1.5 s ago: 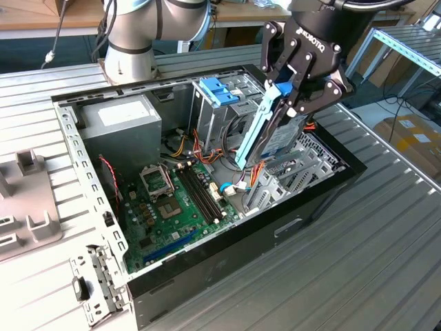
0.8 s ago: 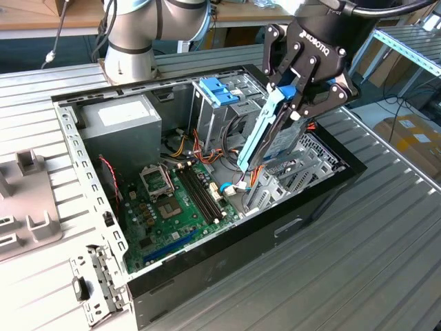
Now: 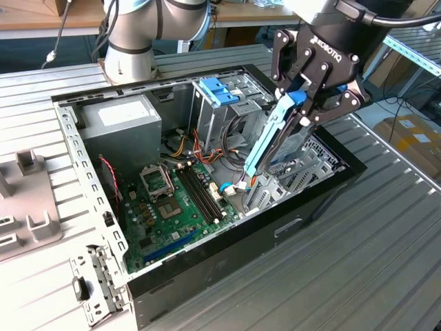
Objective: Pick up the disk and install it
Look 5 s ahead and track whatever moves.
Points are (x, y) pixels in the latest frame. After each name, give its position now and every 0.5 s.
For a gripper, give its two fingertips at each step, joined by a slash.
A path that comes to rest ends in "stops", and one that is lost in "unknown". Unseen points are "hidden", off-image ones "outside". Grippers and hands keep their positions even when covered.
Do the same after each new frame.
hard disk in blue caddy: (291, 129) (294, 130) (297, 130) (300, 130) (304, 129) (307, 128) (311, 127) (314, 127) (317, 129) stops
gripper: (280, 117)/(293, 131) (285, 118)/(298, 132) (286, 118)/(300, 132) (289, 115)/(302, 129) (293, 113)/(306, 127) (298, 113)/(311, 127) (302, 113)/(315, 127) (304, 115)/(316, 128) (309, 115)/(321, 128) (311, 119)/(324, 132) (312, 120)/(324, 134)

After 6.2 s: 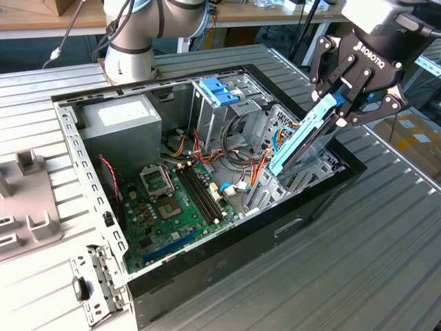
hard disk in blue caddy: (321, 130) (323, 128) (324, 126) (326, 123) (327, 121) (329, 117) (333, 111) (337, 105) (341, 100) (343, 99) (345, 98)
gripper: (316, 117)/(329, 131) (315, 113)/(328, 126) (315, 107)/(327, 120) (315, 105)/(328, 118) (320, 105)/(333, 118) (323, 101)/(336, 114) (326, 95)/(340, 109) (330, 88)/(344, 101) (333, 83)/(347, 97) stops

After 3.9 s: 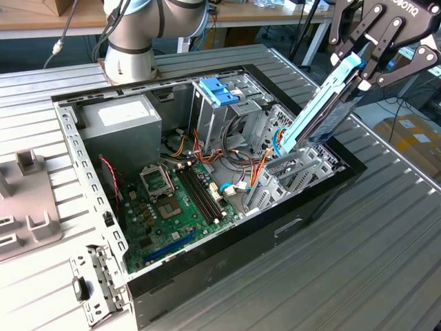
hard disk in blue caddy: (340, 100) (342, 99) (344, 98) (348, 97) (356, 94) (360, 93) (362, 93) (362, 93) (362, 93) (360, 94) (356, 97)
gripper: (332, 84)/(347, 97) (333, 82)/(348, 95) (334, 82)/(348, 95) (338, 81)/(352, 94) (346, 78)/(361, 91) (351, 76)/(366, 89) (351, 76)/(366, 89) (353, 77)/(367, 90) (353, 77)/(367, 90) (350, 78)/(364, 91) (345, 80)/(359, 94)

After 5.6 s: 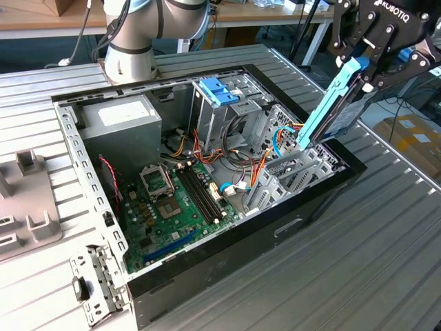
hard disk in blue caddy: (351, 101) (348, 105) (344, 109) (340, 112) (336, 115) (333, 118) (329, 121) (326, 124) (324, 127) (321, 129) (319, 131)
gripper: (340, 85)/(354, 98) (338, 89)/(351, 103) (334, 93)/(347, 107) (328, 98)/(341, 112) (324, 99)/(338, 113) (321, 102)/(335, 116) (317, 106)/(330, 120) (315, 109)/(328, 123) (312, 113)/(325, 127) (309, 115)/(322, 128) (307, 117)/(320, 130)

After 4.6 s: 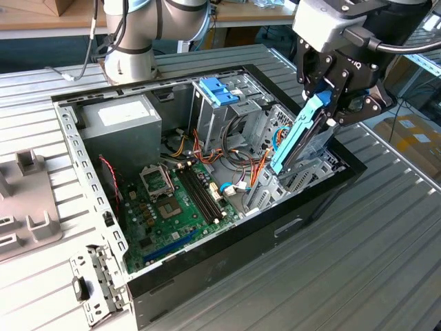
hard disk in blue caddy: (320, 129) (318, 131) (316, 132) (314, 135) (312, 138) (311, 140) (310, 142) (309, 142) (309, 143) (303, 150) (284, 174)
gripper: (308, 115)/(321, 129) (307, 117)/(319, 131) (304, 119)/(316, 133) (301, 123)/(314, 137) (299, 127)/(311, 140) (297, 130)/(309, 143) (296, 133)/(307, 146) (296, 133)/(307, 146) (296, 133)/(307, 146) (295, 132)/(309, 148) (293, 130)/(310, 149)

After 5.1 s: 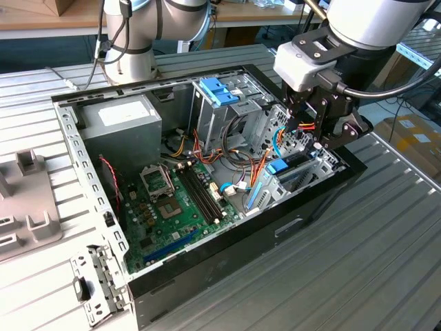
gripper: (293, 130)/(310, 149) (297, 135)/(305, 145) (300, 140)/(300, 141) (300, 141)/(300, 142) (294, 145)/(294, 145) (284, 149)/(285, 150) (278, 152)/(278, 152) (277, 153)/(277, 153) (278, 154)/(278, 154) (276, 157)/(277, 157) (277, 159)/(277, 160)

